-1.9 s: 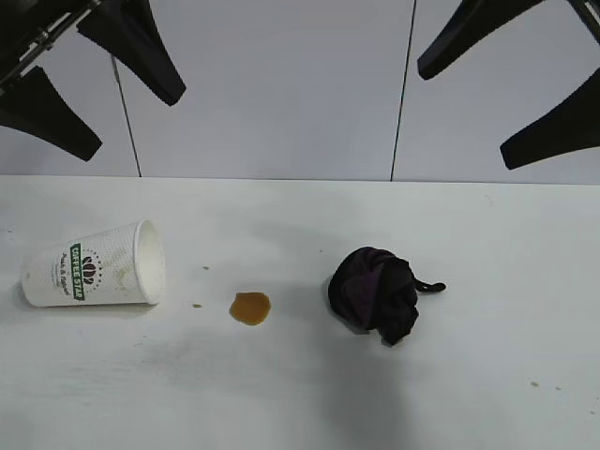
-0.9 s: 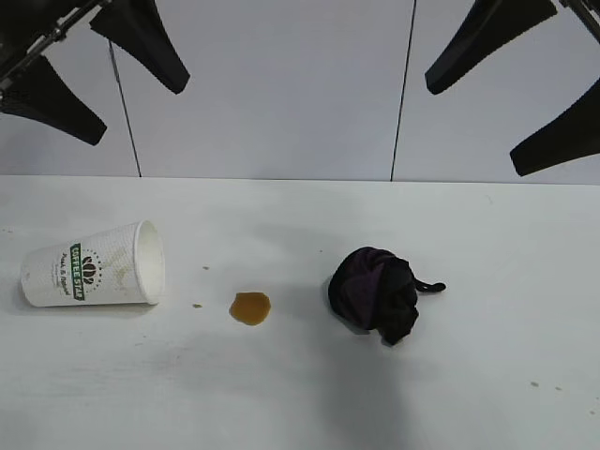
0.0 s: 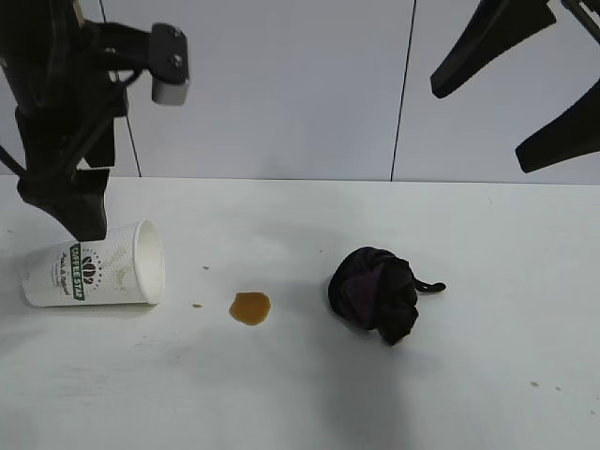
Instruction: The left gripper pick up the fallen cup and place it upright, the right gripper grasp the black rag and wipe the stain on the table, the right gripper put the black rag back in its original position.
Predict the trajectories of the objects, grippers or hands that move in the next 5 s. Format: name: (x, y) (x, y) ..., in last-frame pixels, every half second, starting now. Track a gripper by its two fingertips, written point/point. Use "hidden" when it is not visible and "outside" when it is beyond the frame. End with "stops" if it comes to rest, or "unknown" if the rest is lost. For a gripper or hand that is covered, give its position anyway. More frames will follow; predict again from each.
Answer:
white paper cup: (96, 266) (96, 266) (96, 266) (96, 265) (130, 249) (140, 138) (95, 142) (114, 199) (138, 221) (145, 226) (147, 229)
left gripper: (91, 237)/(100, 165) (108, 270)/(126, 190) (131, 296)/(141, 239) (121, 300)/(133, 248) (159, 269)/(155, 226) (173, 127)/(164, 105) (124, 120)/(118, 103) (138, 180)/(130, 164) (156, 207)/(143, 184) (155, 215)/(135, 177) (153, 222)/(126, 176)
right gripper: (436, 88)/(521, 161) (438, 91)/(523, 162) (438, 92)/(524, 162) (438, 85)/(522, 155) (438, 84)/(522, 152) (438, 83)/(522, 152) (438, 83)/(522, 152) (441, 88)/(526, 154) (443, 87)/(528, 151) (443, 84)/(527, 147) (443, 82)/(527, 144)

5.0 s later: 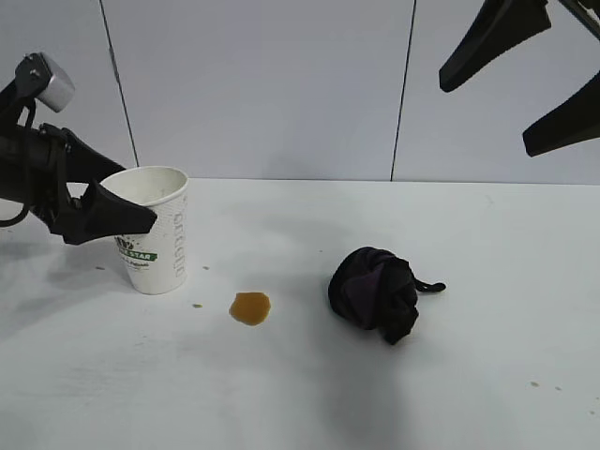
black rag: (377, 292) (377, 292) (377, 292) (377, 292) (377, 292) (377, 292) (377, 292) (377, 292) (377, 292) (377, 292) (368, 274)
left gripper: (153, 222)/(126, 176) (127, 259)/(99, 213) outside outside outside outside outside outside outside outside outside
right gripper: (443, 82)/(527, 144) (443, 82)/(527, 144) (443, 82)/(527, 144) (443, 82)/(528, 143) (447, 88)/(532, 147) (451, 99)/(537, 157) (463, 121)/(552, 172) (479, 167)/(567, 199) (407, 198)/(484, 205) (354, 288)/(421, 275) (366, 273)/(380, 271)

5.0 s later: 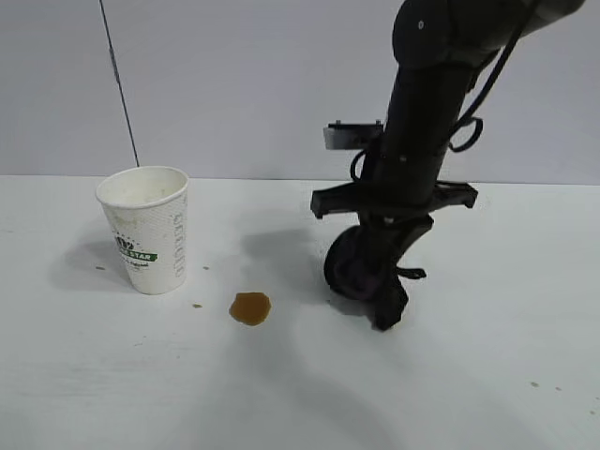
black rag: (367, 273) (251, 236) (237, 282) (239, 303) (300, 288) (256, 324) (305, 314) (394, 286) (347, 280) (331, 292) (331, 292)
right gripper: (367, 272)/(377, 270) (255, 242)/(264, 241) (237, 292)/(245, 291) (237, 315)/(246, 313) (297, 301)/(306, 298) (258, 327)/(267, 326) (307, 315)/(317, 314) (394, 287)/(403, 286) (347, 273)/(357, 272) (310, 269)/(368, 265) outside

